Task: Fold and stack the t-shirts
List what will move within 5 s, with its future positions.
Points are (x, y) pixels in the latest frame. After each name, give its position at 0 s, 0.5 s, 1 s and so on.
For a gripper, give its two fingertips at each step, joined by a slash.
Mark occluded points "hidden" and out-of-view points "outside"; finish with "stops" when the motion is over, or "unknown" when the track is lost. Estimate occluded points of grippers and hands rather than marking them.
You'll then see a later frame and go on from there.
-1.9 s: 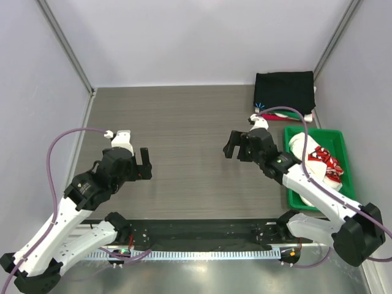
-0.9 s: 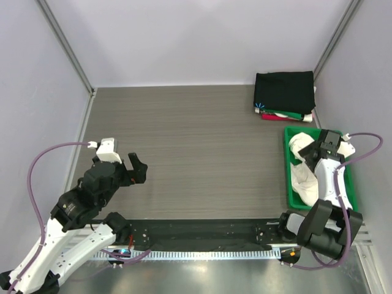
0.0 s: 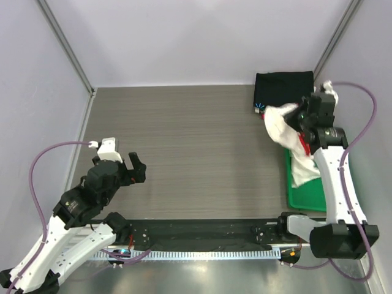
white t-shirt with red Coca-Cola print: (298, 141) (249, 118) (219, 134) (210, 138) (210, 138) (211, 138) (212, 140) (213, 140) (213, 139) (213, 139) (207, 122)
robot's left gripper: (122, 167)/(145, 165) (119, 168)/(143, 165) (130, 168)/(152, 166) (146, 157)/(163, 150) (162, 142)/(174, 136) (176, 137)/(176, 137) (140, 128)/(140, 128) (145, 159)/(159, 150) (162, 154)/(171, 145) (170, 141)/(170, 141) (145, 109)/(145, 109)
robot's right gripper: (285, 116)/(286, 116) (246, 111)/(263, 119) (237, 142)/(253, 149) (216, 159)/(233, 161) (217, 159)/(234, 161) (216, 163)/(233, 164) (209, 152)/(227, 154) (213, 157)/(231, 158) (218, 162)/(236, 164) (219, 157)/(231, 159) (235, 129)/(236, 130)

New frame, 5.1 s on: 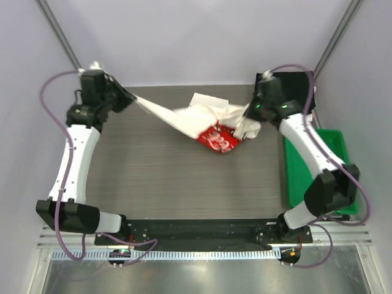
white t-shirt with red Coca-Cola print: (206, 120) (200, 138) (195, 154) (195, 154) (187, 143) (183, 137) (183, 137) (183, 137) (183, 127) (180, 132) (180, 154)
robot's left gripper: (135, 97)/(135, 97) (115, 134)/(115, 134) (120, 164)/(120, 164) (120, 163)/(120, 163) (119, 163)/(119, 163) (120, 163)/(120, 163) (120, 163)/(120, 163) (120, 163)/(120, 163) (103, 128)/(103, 128) (59, 86)/(59, 86) (12, 68)/(12, 68)
robot's right gripper: (245, 115)/(246, 116) (257, 148)/(264, 151) (239, 177)/(255, 184) (238, 181)/(255, 188) (223, 137)/(239, 141) (235, 140)/(251, 144) (235, 149)/(249, 154) (240, 149)/(240, 149) (249, 117)/(250, 117) (294, 88)/(294, 88) (338, 102)/(338, 102)

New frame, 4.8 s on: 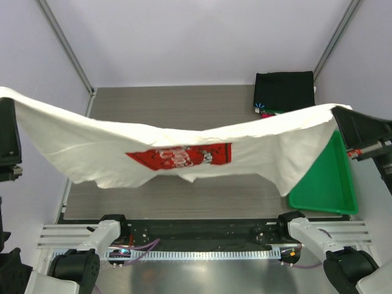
white t-shirt with red Coca-Cola print: (178, 150) (184, 161) (191, 171) (197, 181) (197, 181) (192, 163) (191, 156) (190, 155) stops
robot's left gripper: (11, 87)/(11, 87) (92, 24)/(92, 24) (135, 96)/(142, 91) (138, 131)/(148, 125) (149, 148)/(158, 143) (141, 126)/(150, 122) (135, 106)/(144, 99) (142, 121)/(157, 116) (147, 176)/(161, 172) (145, 201)/(157, 198) (153, 232)/(168, 230)
robot's right gripper: (334, 102)/(334, 102) (283, 89)/(283, 89) (244, 110)/(260, 118) (235, 135)/(252, 142) (228, 137)/(245, 143) (219, 115)/(234, 120) (210, 105)/(226, 112) (212, 94)/(230, 100) (222, 116)/(244, 115) (240, 168)/(260, 173) (235, 168)/(254, 174)

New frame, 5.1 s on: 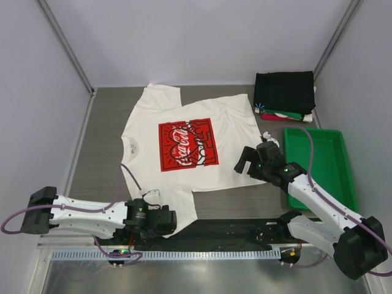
white t-shirt with red Coca-Cola print: (189, 153) (189, 153) (189, 152) (189, 152) (189, 150) (187, 144) (187, 135) (186, 132) stops
robot's left gripper: (154, 234)/(169, 231) (158, 229)/(159, 229) (152, 220)/(152, 220) (152, 221)/(152, 221) (154, 206)/(154, 206) (145, 167)/(145, 167) (137, 141)/(137, 141) (133, 119)/(139, 117) (121, 159)/(136, 150) (127, 184)/(136, 172) (125, 179)/(131, 168)
robot's right gripper: (235, 168)/(254, 174) (248, 165)/(266, 175) (262, 175)/(276, 185) (270, 179)/(271, 180) (266, 175)/(267, 175) (264, 143)/(264, 143) (258, 129)/(258, 129) (247, 112)/(259, 117) (253, 131)/(268, 139) (256, 144)/(269, 152) (257, 141)/(263, 145)

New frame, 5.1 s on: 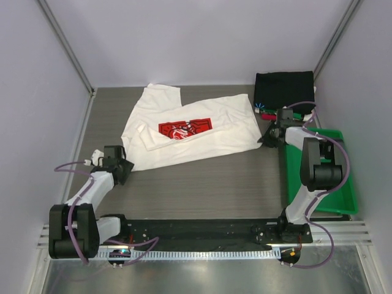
white t-shirt with red Coca-Cola print: (186, 131) (186, 116) (183, 156) (182, 162) stops
robot's left gripper: (125, 177)/(130, 168) (113, 121)/(113, 121) (110, 180)/(110, 180) (99, 183)/(107, 165) (115, 121)/(127, 111) (134, 103)/(145, 96) (144, 103)/(152, 99) (152, 103)/(155, 102) (152, 105)/(152, 105) (147, 108)/(147, 108) (147, 108)/(147, 108)
robot's right gripper: (258, 142)/(261, 144) (262, 125)/(263, 125) (259, 176)/(259, 176) (253, 171)/(263, 182) (236, 162)/(251, 169) (235, 163)/(250, 169) (234, 164)/(249, 170) (234, 165)/(249, 171) (234, 166)/(249, 173) (247, 126)/(261, 134) (241, 123)/(251, 127)

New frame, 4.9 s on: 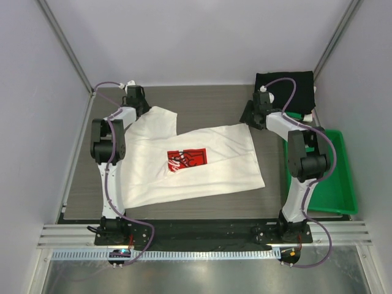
white t-shirt with red Coca-Cola print: (182, 162) (182, 162) (182, 161) (182, 158) (182, 165) (183, 170) stops
robot's left gripper: (147, 108)/(147, 108) (147, 108)/(147, 108) (146, 108)/(146, 108) (135, 96)/(135, 96) (128, 133)/(128, 133) (118, 159)/(118, 159) (129, 175)/(135, 170) (133, 178)/(140, 173) (134, 175)/(138, 172) (136, 168)/(136, 168) (126, 160)/(126, 160)
robot's right gripper: (242, 121)/(252, 125) (242, 122)/(248, 125) (245, 125)/(245, 125) (249, 112)/(250, 112) (257, 125)/(258, 125) (257, 136)/(257, 136) stops

